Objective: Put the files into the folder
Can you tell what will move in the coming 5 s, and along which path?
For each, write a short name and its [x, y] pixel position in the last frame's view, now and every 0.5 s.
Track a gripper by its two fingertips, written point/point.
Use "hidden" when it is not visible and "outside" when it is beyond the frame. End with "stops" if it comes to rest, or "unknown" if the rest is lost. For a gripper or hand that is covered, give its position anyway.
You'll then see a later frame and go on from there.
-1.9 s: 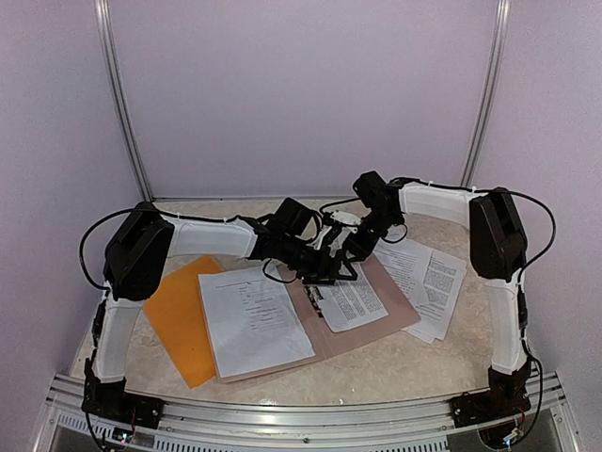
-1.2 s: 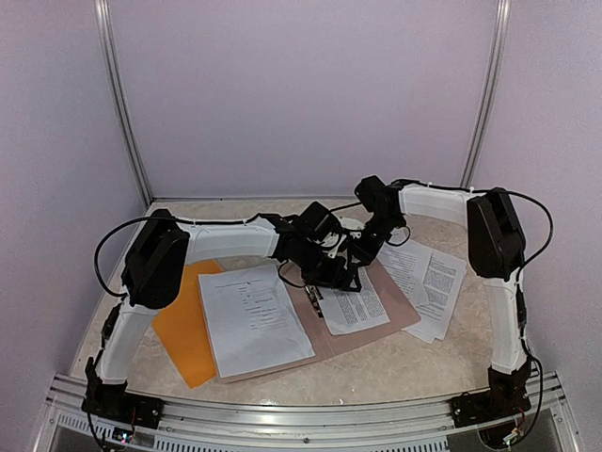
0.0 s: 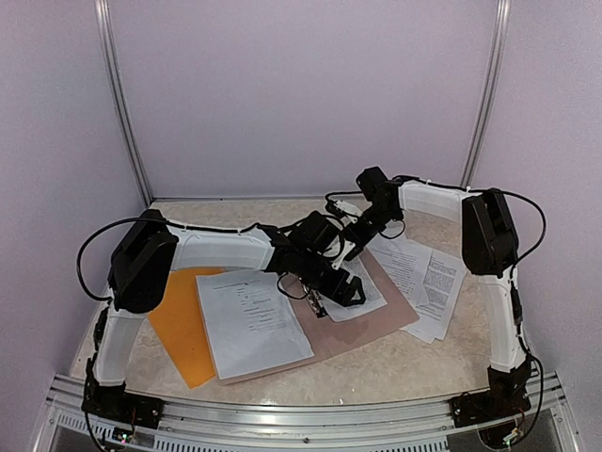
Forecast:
printed text sheet: [346, 287] [347, 288] [348, 290] [348, 294] [347, 298] stops
robot's left gripper: [339, 289]/[363, 301] [341, 287]/[364, 300] [335, 282]/[359, 296] [334, 282]/[358, 297] [334, 288]/[357, 305] [330, 294]/[353, 312] [330, 293]/[353, 310] [337, 293]/[359, 310] [337, 299]/[357, 317] [335, 299]/[355, 317] [332, 291]/[355, 308]
robot's right gripper: [339, 251]/[347, 244] [336, 251]/[343, 245] [334, 252]/[342, 247] [335, 250]/[344, 247] [336, 259]/[344, 259] [334, 254]/[343, 255] [339, 251]/[347, 252] [340, 255]/[348, 257] [338, 254]/[348, 257] [342, 244]/[356, 246] [350, 251]/[363, 252]

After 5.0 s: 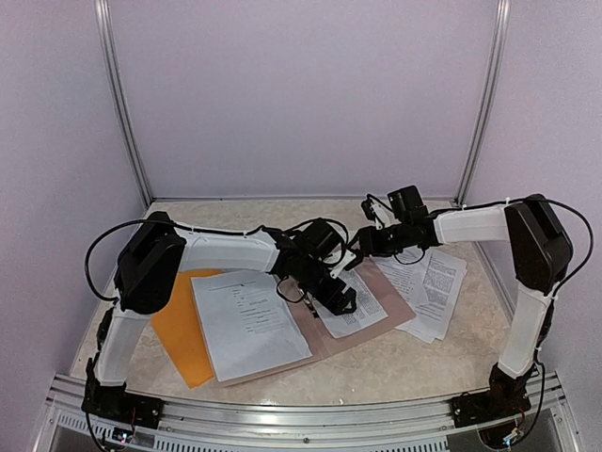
robot's left gripper: [332, 293]/[354, 311] [321, 273]/[346, 287] [278, 267]/[306, 270] [276, 266]/[303, 263] [288, 270]/[311, 267] [290, 276]/[312, 273] [295, 280]/[315, 276] [300, 281]/[318, 277] [307, 279]/[324, 277] [316, 297]/[333, 298] [314, 291]/[333, 293]
robot's right gripper: [348, 248]/[362, 249] [350, 254]/[362, 254] [336, 270]/[344, 268] [331, 281]/[338, 279] [333, 292]/[340, 290] stops

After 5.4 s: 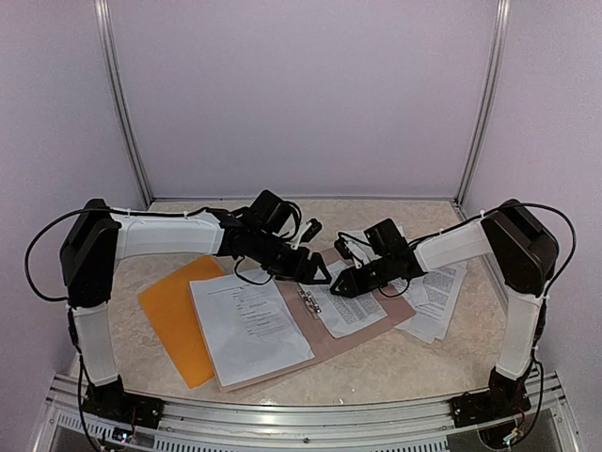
robot's left gripper: [309, 278]/[330, 281] [302, 273]/[322, 271] [308, 282]/[327, 279] [304, 275]/[321, 271] [304, 283]/[317, 288] [298, 274]/[311, 276] [314, 276]/[325, 273] [314, 278]/[324, 274] [312, 286]/[323, 282] stops
robot's right gripper: [331, 292]/[339, 289] [330, 292]/[339, 290] [329, 289]/[338, 286] [328, 292]/[337, 289] [330, 295]/[339, 292] [338, 296]/[344, 292] [335, 284]/[341, 279] [329, 285]/[335, 279] [312, 283]/[317, 276] [302, 288]/[307, 278] [304, 298]/[307, 289]

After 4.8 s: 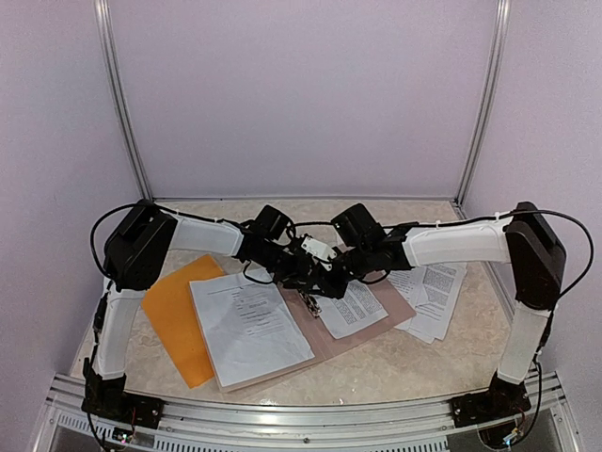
open pink folder with metal clip: [297, 310] [297, 310] [298, 310] [299, 313] [299, 313] [299, 314] [300, 316] [301, 318] [303, 319] stops
robot's left gripper: [313, 287]/[323, 282] [313, 286]/[323, 282] [313, 287]/[323, 283] [313, 288]/[323, 283] [313, 288]/[323, 284] [312, 288]/[322, 284] [312, 288]/[322, 285] [312, 288]/[322, 285] [312, 290]/[321, 285] [302, 276]/[312, 272] [280, 287]/[290, 291]
robot's right gripper: [304, 292]/[307, 283] [304, 302]/[306, 296] [305, 304]/[305, 302] [310, 310]/[310, 310] [311, 313]/[311, 313] [312, 313]/[312, 313] [315, 309]/[315, 308] [317, 306]/[318, 306] [318, 308]/[318, 308] [321, 308]/[321, 308] [323, 308]/[323, 308]

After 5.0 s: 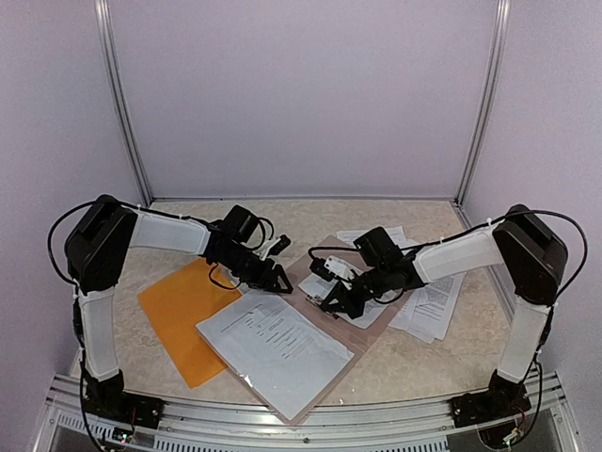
open pink folder with metal clip: [307, 319] [309, 320] [310, 320] [313, 320] [316, 324] [318, 324] [328, 325] [333, 324] stops
printed text sheet: [347, 291] [350, 291] [351, 292] [355, 294] [358, 298] [358, 297] [353, 286] [350, 280] stops
robot's left gripper: [280, 288]/[291, 290] [293, 289]/[297, 302] [310, 291]/[312, 305] [317, 297]/[318, 307] [318, 303]/[318, 308] stops
robot's right gripper: [323, 308]/[323, 308] [325, 307]/[325, 307] [325, 307]/[325, 307] [326, 306]/[326, 306] [330, 306]/[330, 306] [330, 302]/[330, 302] [331, 284]/[331, 284] [339, 281]/[342, 279] [343, 285]/[347, 284] [344, 289]/[349, 288] [344, 292]/[348, 291]

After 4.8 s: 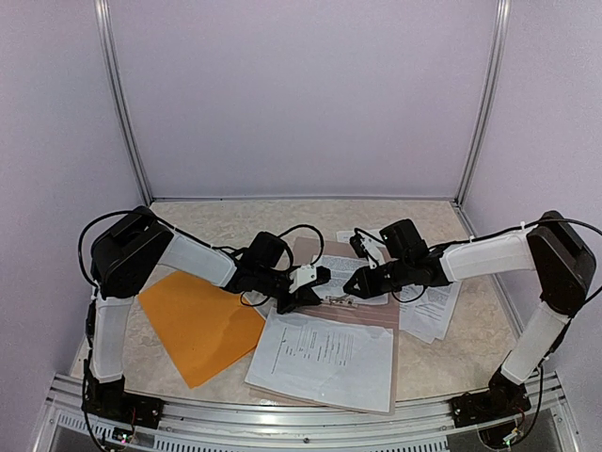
printed text sheet: [350, 280] [349, 279] [349, 279] [346, 278] [341, 274] stops

